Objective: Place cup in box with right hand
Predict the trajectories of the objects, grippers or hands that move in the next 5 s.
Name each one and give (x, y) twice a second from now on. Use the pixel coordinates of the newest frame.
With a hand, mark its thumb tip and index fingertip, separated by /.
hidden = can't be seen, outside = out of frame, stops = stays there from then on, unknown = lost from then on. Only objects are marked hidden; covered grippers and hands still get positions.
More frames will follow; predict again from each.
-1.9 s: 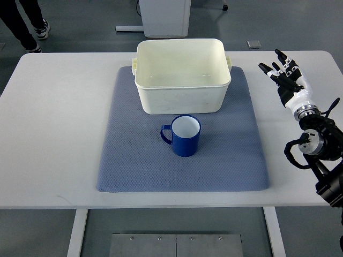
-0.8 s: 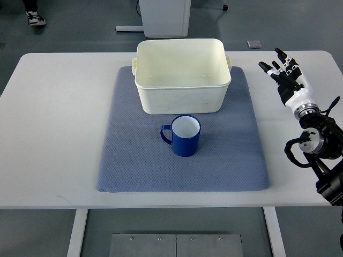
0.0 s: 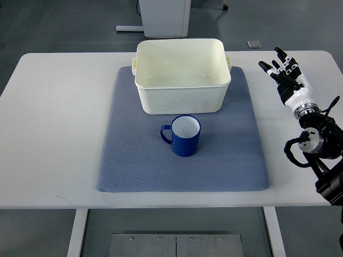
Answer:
right robot hand: (259, 63)/(276, 49) (260, 53)/(277, 37) (259, 33)/(276, 15) (240, 30)/(251, 0) (208, 64)/(210, 22) (188, 101)/(182, 57) (178, 125)/(169, 83) (179, 130)/(170, 89) (179, 134)/(172, 96) (178, 136)/(173, 100) (178, 141)/(172, 106)

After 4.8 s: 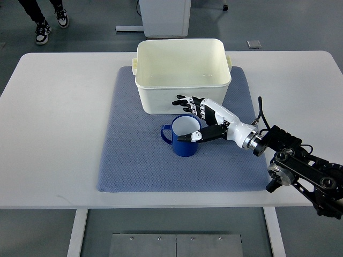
blue mug: (184, 135) (184, 135) (184, 135) (184, 135) (184, 134) (197, 116) (207, 81) (217, 46) (212, 34) (200, 47) (197, 55)
right robot hand: (178, 139)/(173, 103) (176, 144)/(171, 110) (178, 147)/(174, 112) (178, 146)/(178, 115) (179, 144)/(183, 116) (192, 129)/(196, 98) (200, 95)/(208, 61) (209, 60)/(220, 23) (202, 44)/(213, 12) (189, 56)/(199, 28) (187, 64)/(195, 38)

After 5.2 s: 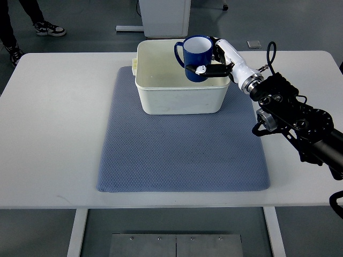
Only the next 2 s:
blue mug: (196, 58) (193, 69) (186, 89) stops
right robot hand: (186, 67)/(194, 41) (186, 71)/(191, 39) (192, 69)/(198, 36) (213, 60)/(223, 34) (235, 52)/(248, 31)

